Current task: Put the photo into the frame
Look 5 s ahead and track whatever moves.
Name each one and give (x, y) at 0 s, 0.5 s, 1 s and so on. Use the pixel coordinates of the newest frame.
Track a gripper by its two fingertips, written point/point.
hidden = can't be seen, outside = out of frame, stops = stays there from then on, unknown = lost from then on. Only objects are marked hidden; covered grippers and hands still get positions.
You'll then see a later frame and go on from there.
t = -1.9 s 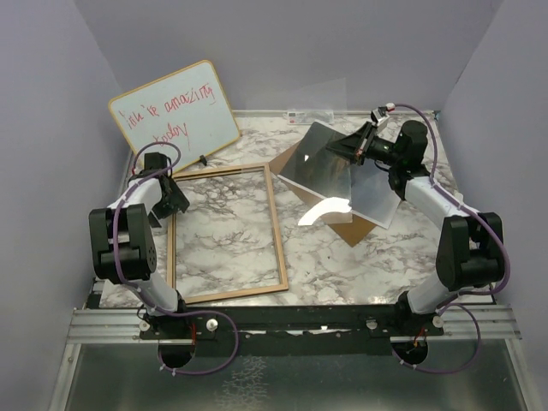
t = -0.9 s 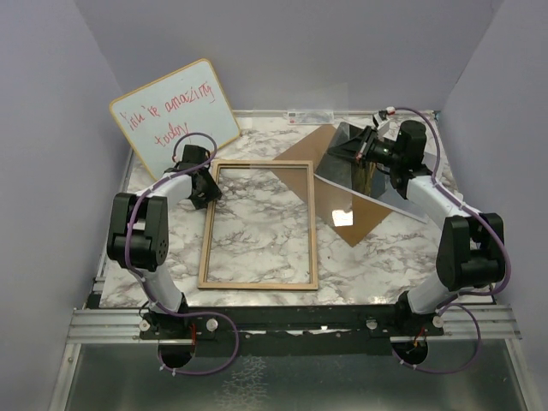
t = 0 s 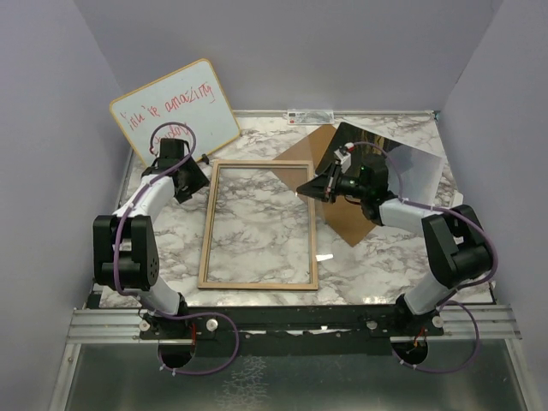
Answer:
clear glass pane: (277, 203) (270, 208) (264, 213) (261, 216) (259, 219) (258, 220) stops
robot's left gripper: (192, 195)/(206, 185) (193, 204)/(206, 196) (193, 208)/(206, 200) (199, 208)/(210, 200) (200, 209)/(209, 203) (200, 210)/(210, 203) (198, 212)/(210, 203) (192, 211)/(206, 201) (189, 208)/(206, 196) stops
robot's right gripper: (298, 190)/(298, 190) (293, 194)/(293, 194) (289, 197)/(289, 197) (286, 201)/(286, 201) (283, 205)/(283, 205) (282, 208)/(283, 209) (280, 211)/(284, 216) (277, 203)/(288, 213) (285, 209)/(302, 220) (298, 210)/(314, 217) (305, 220)/(311, 222)

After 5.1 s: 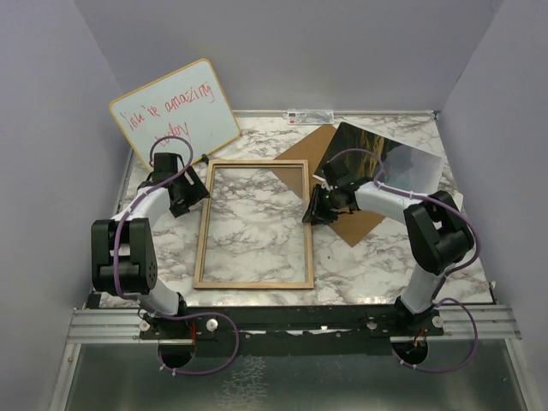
robot's left gripper: (190, 209)/(209, 196) (193, 217)/(212, 204) (184, 200)/(204, 186) (226, 168)/(247, 158) (241, 173)/(260, 161) (242, 176)/(261, 164) (261, 161)/(280, 150) (312, 158)/(330, 150) (351, 168)/(369, 164) (344, 168)/(364, 168) (340, 167)/(359, 168)
robot's right gripper: (304, 221)/(310, 223) (298, 225)/(309, 227) (316, 179)/(333, 184) (347, 166)/(367, 170) (311, 174)/(330, 166) (315, 172)/(327, 166) (318, 160)/(333, 157) (390, 176)/(407, 188) (420, 199)/(433, 218) (417, 211)/(428, 231) (419, 198)/(428, 218)

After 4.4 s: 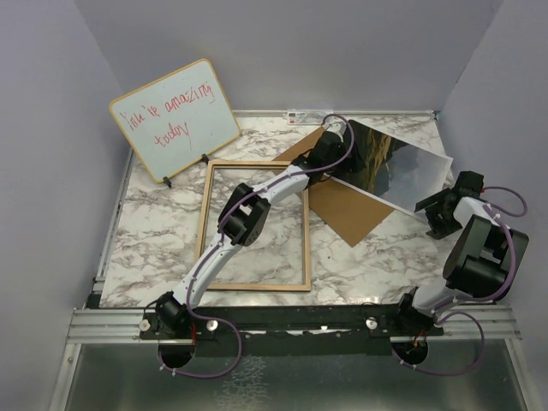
landscape photo with white back: (388, 169) (388, 167) (387, 165) (387, 164) (387, 160) (385, 154) stops
robot's right gripper: (418, 212)/(428, 232) (420, 201)/(429, 221) (411, 188)/(419, 206) (426, 192)/(437, 210) (423, 187)/(434, 204) (408, 182)/(417, 197) (410, 167)/(417, 184) (416, 157)/(417, 175) (418, 160)/(419, 173) (416, 174)/(417, 185) (418, 168)/(418, 168)

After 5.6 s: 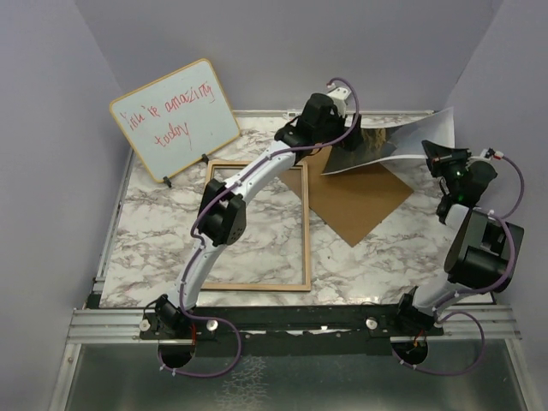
landscape photo with white back: (391, 144) (406, 129) (404, 140) (405, 143) (406, 141) (406, 140) (409, 134) (407, 137) (377, 96) (330, 109) (328, 117)
robot's left gripper: (339, 131)/(361, 140) (365, 130)/(383, 147) (368, 132)/(384, 150) (366, 147)/(378, 163) (369, 152)/(380, 167) (374, 152)/(376, 154) (374, 152)/(377, 157) (373, 153)/(373, 153) (341, 124)/(341, 124) (317, 104)/(317, 104) (306, 83)/(306, 83)
robot's right gripper: (424, 142)/(424, 142) (433, 122)/(433, 122) (423, 130)/(423, 130) (418, 135)/(418, 135) (418, 135)/(418, 135) (415, 135)/(415, 135) (413, 131)/(413, 131) (417, 112)/(413, 140) (411, 85)/(412, 110) (406, 91)/(412, 111) (375, 119)/(376, 140)

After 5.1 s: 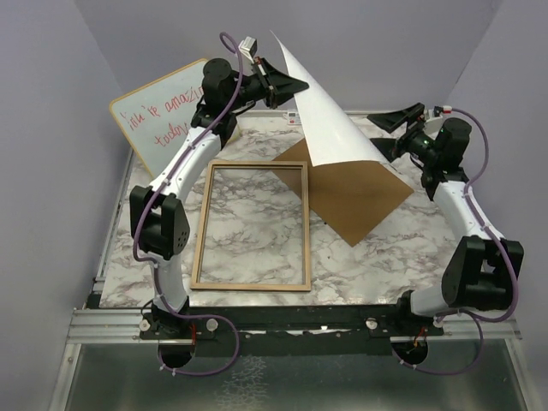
wooden picture frame: (253, 224) (253, 224) (253, 224) (253, 224) (253, 224) (253, 224) (253, 224) (258, 224) (265, 223) (281, 216) (281, 216)
clear glass pane: (253, 224) (253, 224) (253, 224) (253, 224) (253, 224) (253, 224) (253, 224) (258, 224) (265, 223) (281, 216) (281, 216)
landscape photo with white back: (330, 119) (307, 107) (298, 104) (294, 93) (293, 122) (291, 139) (305, 157) (314, 172) (313, 177) (310, 176) (297, 190)
robot's left gripper: (305, 82)/(305, 82) (281, 68)/(281, 68) (271, 63)/(271, 63) (257, 70)/(257, 70) (244, 104)/(244, 104) (241, 115)/(241, 114) (199, 162)/(210, 145) (188, 221)/(208, 211) (215, 212)/(220, 210) (228, 210)/(236, 205) (213, 208)/(224, 203)
robot's right gripper: (370, 117)/(369, 139) (350, 114)/(345, 137) (332, 106)/(317, 131) (344, 98)/(326, 114) (339, 108)/(330, 115) (329, 127)/(329, 127) (324, 156)/(324, 156) (322, 159)/(322, 159) (322, 162)/(322, 162) (309, 166)/(309, 166) (295, 174)/(295, 174)

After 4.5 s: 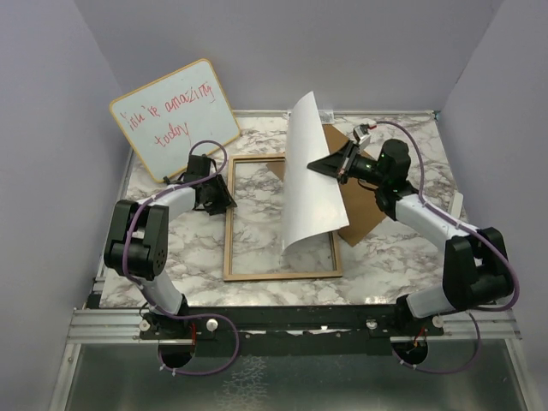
wooden picture frame: (281, 216) (281, 216) (281, 216) (281, 216) (281, 216) (281, 216) (281, 216) (278, 216) (267, 218) stops
landscape photo with white back: (310, 176) (297, 190) (285, 204) (283, 211) (279, 213) (280, 214) (281, 215) (278, 215) (267, 218) stops
robot's left gripper: (228, 210)/(236, 205) (213, 208)/(224, 203) (209, 210)/(220, 205) (210, 212)/(223, 206) (211, 211)/(224, 206) (210, 204)/(226, 197) (211, 191)/(228, 184) (222, 175)/(239, 167) (258, 167)/(275, 161) (297, 161)/(313, 156) (327, 190)/(344, 189)
robot's right gripper: (308, 166)/(308, 166) (295, 175)/(295, 175) (302, 200)/(302, 201) (311, 206)/(311, 206) (306, 210)/(309, 212) (311, 194)/(327, 202) (330, 183)/(350, 192) (313, 196)/(332, 202) (304, 201)/(320, 205) (362, 178)/(378, 192) (383, 184)/(396, 202)

